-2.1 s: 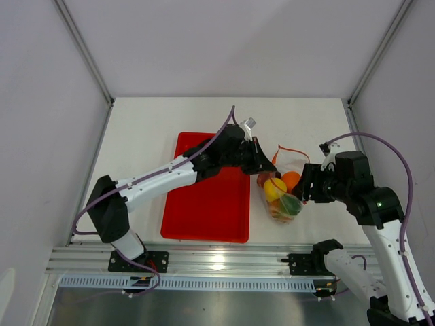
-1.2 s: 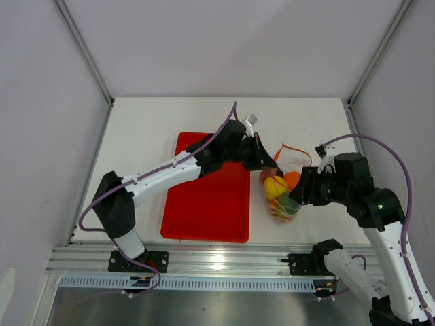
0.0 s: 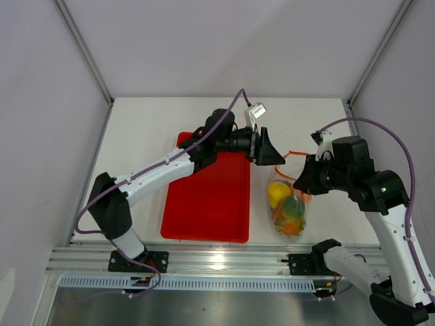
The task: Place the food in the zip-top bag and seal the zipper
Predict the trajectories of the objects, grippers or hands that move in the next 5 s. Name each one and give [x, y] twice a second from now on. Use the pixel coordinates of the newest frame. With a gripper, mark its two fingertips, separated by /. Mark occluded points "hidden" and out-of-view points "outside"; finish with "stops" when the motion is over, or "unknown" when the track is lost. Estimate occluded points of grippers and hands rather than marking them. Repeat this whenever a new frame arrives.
clear zip-top bag of toy fruit: [289, 195] [275, 207] [274, 215] [273, 217] [274, 221] [272, 227] [279, 221] [276, 208] [275, 202] stops
robot's left gripper: [276, 156]/[285, 161] [275, 168]/[262, 194] [284, 186]/[262, 204] [289, 177]/[273, 205] [291, 196]/[272, 221] [294, 200]/[278, 221] [285, 208]/[285, 208] [284, 195]/[284, 195] [281, 188]/[281, 188] [278, 188]/[278, 188] [277, 186]/[277, 186]
robot's right gripper: [296, 185]/[296, 184] [289, 203]/[290, 203] [285, 213]/[285, 213] [282, 211]/[282, 211] [281, 215]/[281, 215] [281, 217]/[281, 217] [284, 213]/[284, 213] [281, 204]/[293, 202] [286, 198]/[298, 197] [287, 185]/[300, 185] [280, 188]/[282, 188]

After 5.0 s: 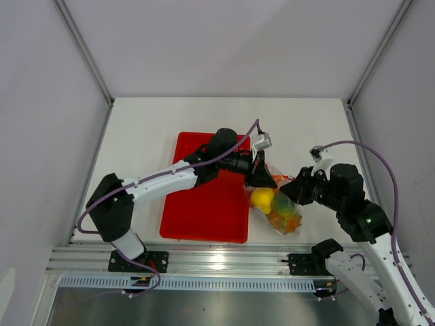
robot's left gripper: [277, 186]/[277, 186] [273, 171]/[273, 183] [281, 161]/[280, 172] [288, 171]/[287, 177] [287, 175]/[287, 178] [288, 175]/[288, 177] [287, 176]/[287, 176] [284, 177]/[284, 177] [281, 176]/[281, 176] [277, 173]/[277, 173] [276, 173]/[276, 173]

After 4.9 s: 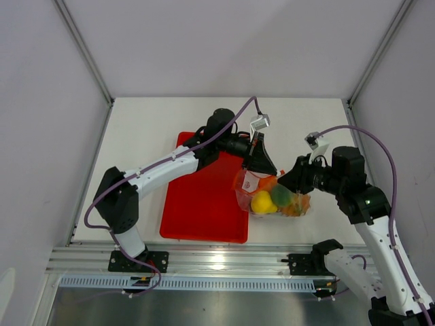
robot's left gripper: [277, 173]/[277, 173] [276, 174]/[276, 174] [277, 172]/[277, 172] [280, 172]/[280, 172] [265, 179]/[265, 179] [265, 181]/[265, 181] [266, 183]/[266, 183] [267, 183]/[267, 183] [268, 183]/[268, 183] [269, 179]/[269, 179] [271, 174]/[271, 175]
robot's right gripper: [279, 179]/[282, 178] [276, 181]/[277, 180] [278, 177]/[278, 177] [290, 171]/[290, 171] [302, 175]/[302, 175] [294, 168]/[304, 168] [276, 174]/[283, 172] [273, 183]/[277, 182] [274, 184]/[274, 184] [287, 179]/[287, 179] [299, 180]/[299, 180]

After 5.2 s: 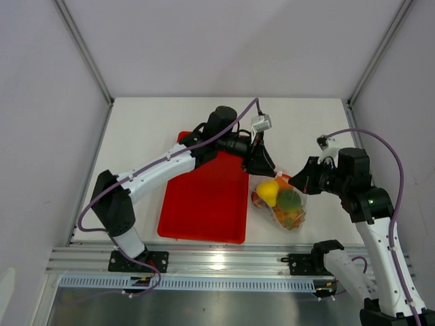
clear zip-top bag of toy fruit: [279, 199] [275, 201] [276, 202] [275, 198] [275, 191] [282, 192] [288, 192] [291, 189] [293, 185] [292, 177] [291, 174]
robot's left gripper: [275, 168]/[276, 175] [282, 168]/[281, 175] [278, 179]/[277, 181] [278, 177]/[278, 178] [269, 177]/[269, 178] [267, 178]/[267, 179] [266, 178]/[266, 178] [262, 176]/[263, 178] [242, 147]/[258, 160] [230, 145]/[246, 158] [228, 162]/[241, 175]
robot's right gripper: [290, 180]/[290, 180] [284, 181]/[284, 181] [284, 182]/[284, 182] [289, 178]/[289, 178] [295, 178]/[295, 178] [310, 177]/[310, 177] [321, 175]/[321, 175] [321, 175]/[321, 175] [318, 171]/[318, 171] [315, 161]/[315, 161] [311, 159]/[311, 159]

